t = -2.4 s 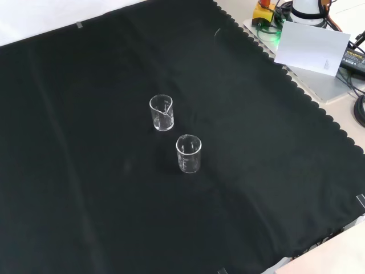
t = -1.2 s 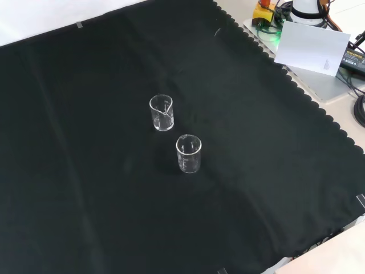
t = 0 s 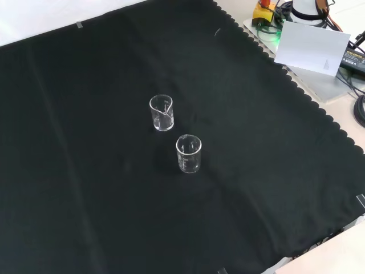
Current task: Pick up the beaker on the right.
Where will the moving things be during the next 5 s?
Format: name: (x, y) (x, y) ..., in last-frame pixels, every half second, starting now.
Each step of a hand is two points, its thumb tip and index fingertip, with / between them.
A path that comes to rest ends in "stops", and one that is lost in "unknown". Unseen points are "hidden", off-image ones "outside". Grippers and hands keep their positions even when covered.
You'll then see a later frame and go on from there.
white robot hand: outside (178, 13)/(139, 4) (179, 33)/(139, 27) (177, 41)/(135, 36) (173, 46)/(129, 42) (175, 63)/(133, 65) (179, 78)/(137, 84) (178, 82)/(137, 88) (176, 87)/(135, 94) (179, 93)/(137, 101) (179, 96)/(138, 105)

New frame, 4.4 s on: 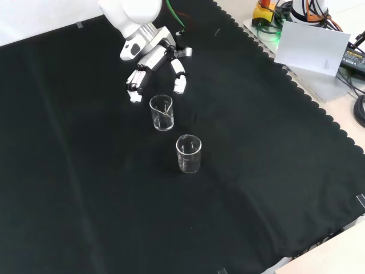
clear glass beaker: (162, 113) (162, 113) (162, 113) (162, 113) (162, 113) (162, 113) (162, 113) (165, 115) (165, 110) (164, 103) (162, 93)
white robot hand: (179, 92)/(137, 100) (179, 95)/(138, 104) (179, 99)/(138, 108) (179, 103)/(138, 111) (178, 105)/(139, 112) (177, 108)/(138, 113) (177, 110)/(137, 116) (180, 117)/(145, 123) (180, 117)/(151, 122) (179, 116)/(156, 120) (176, 107)/(154, 110)

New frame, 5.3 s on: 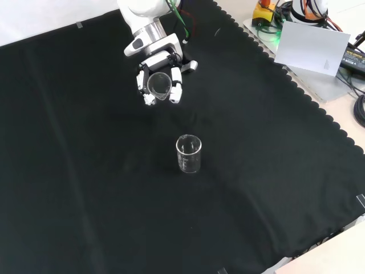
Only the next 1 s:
clear glass beaker: (160, 86) (163, 80) (169, 77)
white robot hand: (174, 102)/(152, 103) (178, 96)/(155, 100) (185, 94)/(161, 98)

